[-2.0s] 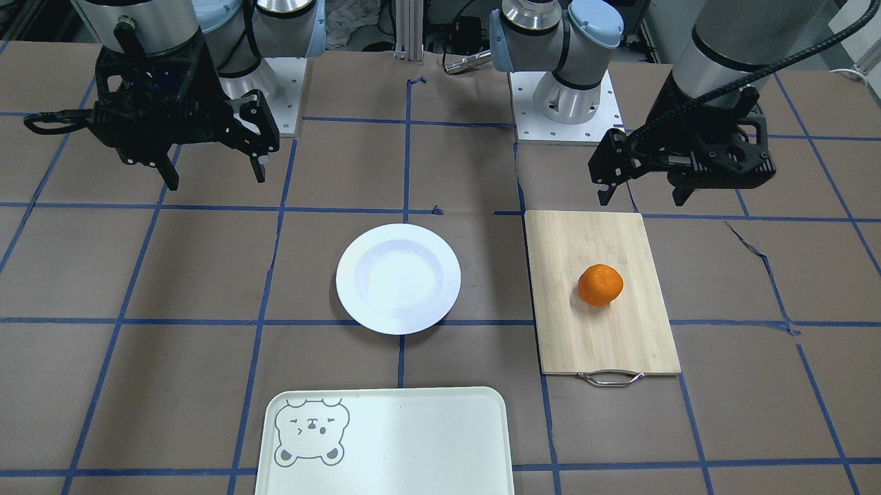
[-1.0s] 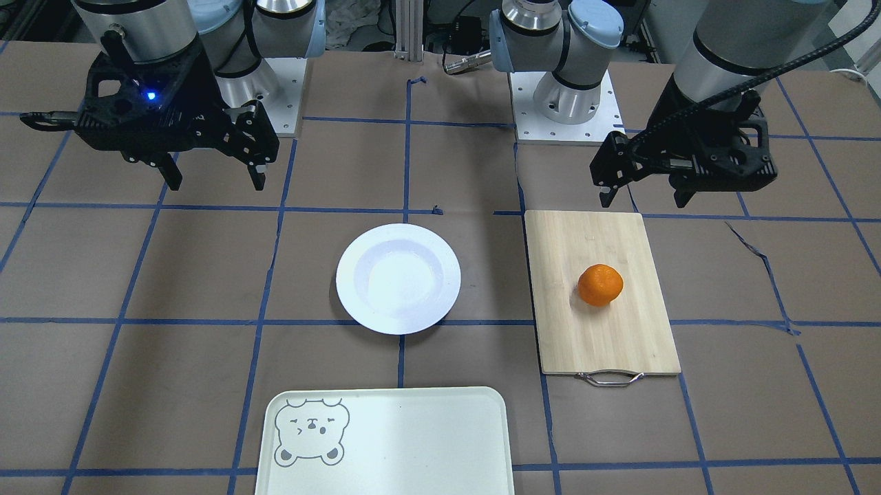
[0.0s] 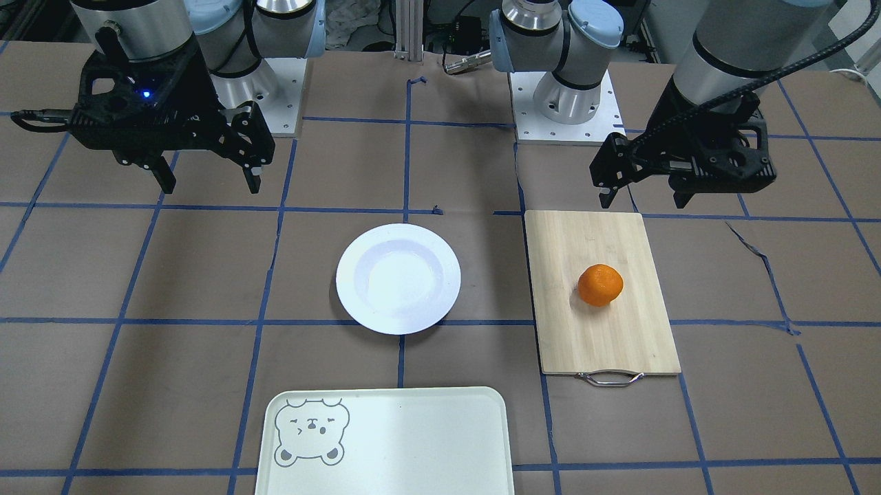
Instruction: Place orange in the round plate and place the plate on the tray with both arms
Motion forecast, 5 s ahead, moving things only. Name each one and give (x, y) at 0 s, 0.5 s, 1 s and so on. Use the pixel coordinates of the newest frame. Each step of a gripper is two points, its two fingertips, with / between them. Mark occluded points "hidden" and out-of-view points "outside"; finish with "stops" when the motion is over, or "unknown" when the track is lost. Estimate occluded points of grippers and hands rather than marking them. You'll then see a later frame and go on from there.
orange: (600, 285) (600, 285) (600, 285) (600, 285) (600, 285) (600, 285) (600, 285) (596, 289) (589, 296) (583, 302) (515, 292)
robot's left gripper: (674, 202)/(606, 203) (673, 202)/(605, 203) (661, 210)/(596, 211) (660, 235)/(602, 239) (657, 263)/(609, 271) (645, 275)/(601, 286) (631, 284)/(588, 295) (624, 280)/(583, 293) (613, 279)/(580, 289) (613, 292)/(581, 306) (513, 287)/(480, 304)

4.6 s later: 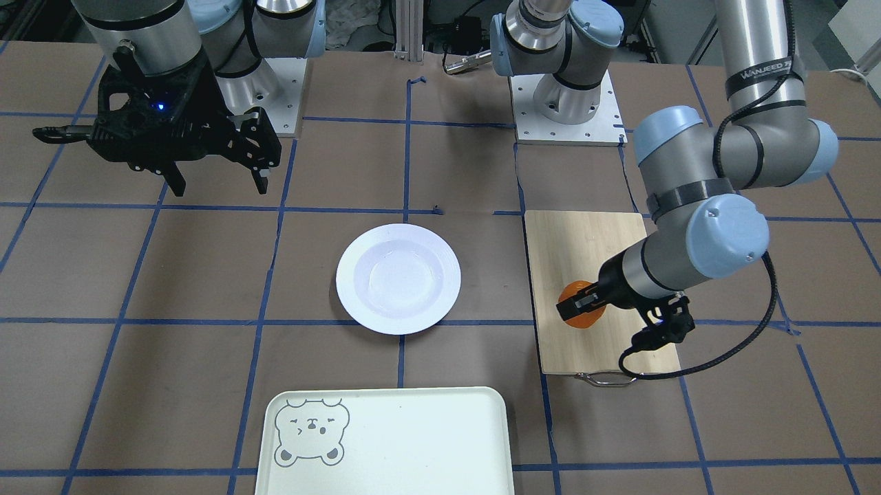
orange: (581, 304) (491, 288) (407, 274) (382, 274) (375, 278) (374, 283) (374, 283) (374, 283) (378, 283) (386, 280) (397, 275)
robot's left gripper: (594, 294)/(562, 310) (482, 279)/(448, 295) (425, 265)/(390, 278) (427, 264)/(380, 279) (494, 274)/(444, 288) (600, 279)/(546, 295) (665, 239)/(611, 260) (674, 218)/(619, 238) (676, 209)/(617, 223) (680, 203)/(621, 218) (675, 199)/(615, 212)
robot's right gripper: (262, 190)/(186, 192) (261, 190)/(186, 192) (261, 190)/(186, 192) (261, 191)/(185, 193) (267, 201)/(193, 205) (297, 281)/(233, 287) (326, 295)/(273, 302) (337, 287)/(291, 290) (346, 277)/(301, 279) (369, 276)/(326, 276) (376, 274)/(333, 274)

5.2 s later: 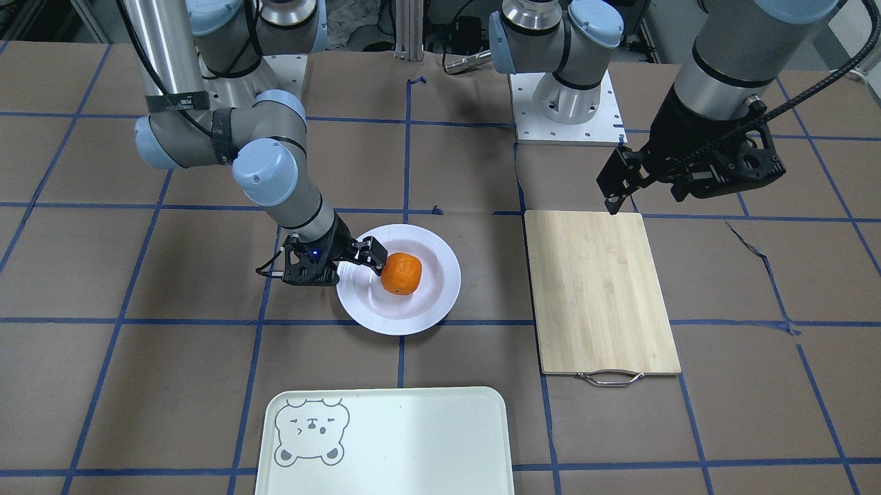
orange: (401, 274) (402, 274) (403, 275) (402, 275) (398, 274) (393, 272) (398, 308) (404, 352) (389, 443) (386, 482) (395, 472)
round white plate: (398, 279) (398, 279) (398, 279) (398, 279) (398, 281) (398, 282) (393, 317) (386, 359) (380, 424) (377, 455) (376, 456)
robot's right gripper: (380, 272)/(338, 272) (384, 272)/(343, 273) (388, 270)/(350, 272) (377, 275)/(342, 275) (376, 275)/(353, 275) (365, 277)/(362, 277) (362, 290)/(359, 290) (349, 340)/(346, 339) (338, 437)/(336, 436) (336, 451)/(326, 448) (302, 453)/(251, 445)

